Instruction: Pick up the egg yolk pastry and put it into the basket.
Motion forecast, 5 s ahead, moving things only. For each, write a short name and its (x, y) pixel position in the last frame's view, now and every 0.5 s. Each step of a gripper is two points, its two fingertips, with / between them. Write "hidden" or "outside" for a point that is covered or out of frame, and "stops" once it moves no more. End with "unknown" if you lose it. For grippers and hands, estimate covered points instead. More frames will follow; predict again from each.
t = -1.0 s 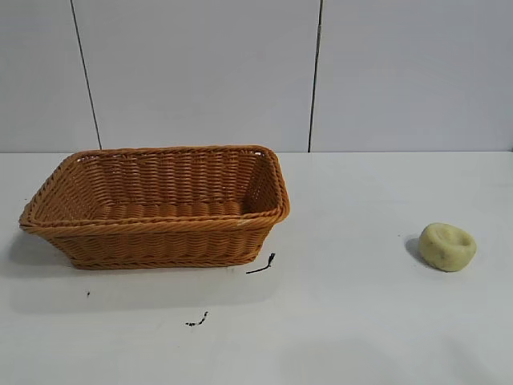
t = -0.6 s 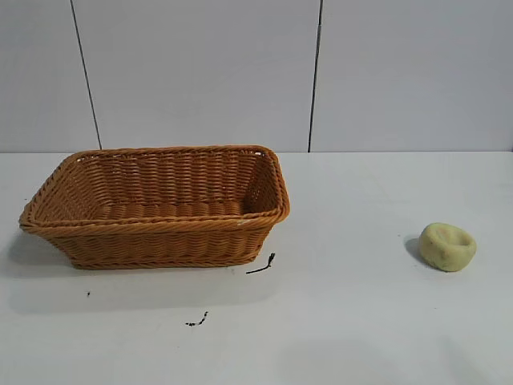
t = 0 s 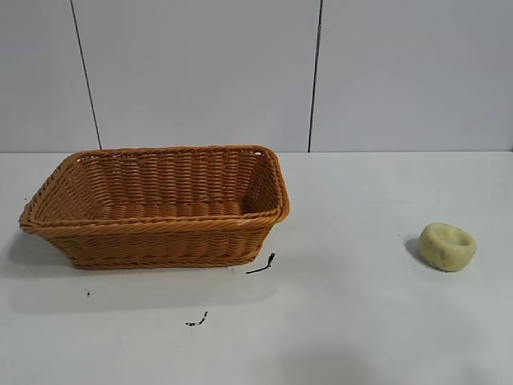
pale yellow egg yolk pastry: (447, 247) (447, 247) (447, 247) (447, 247) (447, 247) (447, 247) (449, 229) (451, 154) (395, 82) (254, 94) (213, 157)
robot's right gripper: outside outside (463, 185)/outside (438, 201)/(487, 203) (411, 230)/(456, 234) (412, 246)/(457, 249) (425, 248)/(445, 249) (435, 145)/(449, 146) (375, 84)/(389, 86) (201, 101)/(217, 101) (152, 193)/(167, 190)

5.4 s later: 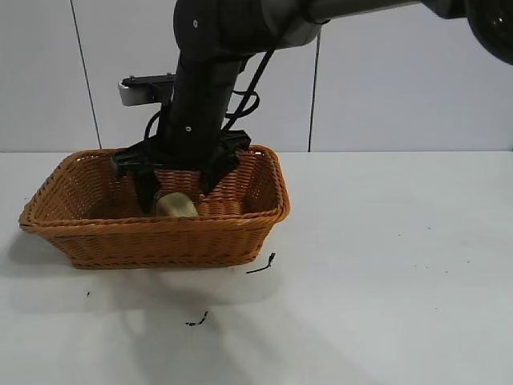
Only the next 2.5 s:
robot's right gripper: (147, 203)/(186, 194) (194, 113)/(238, 111) (350, 107)/(389, 107) (411, 102)/(454, 102) outside outside

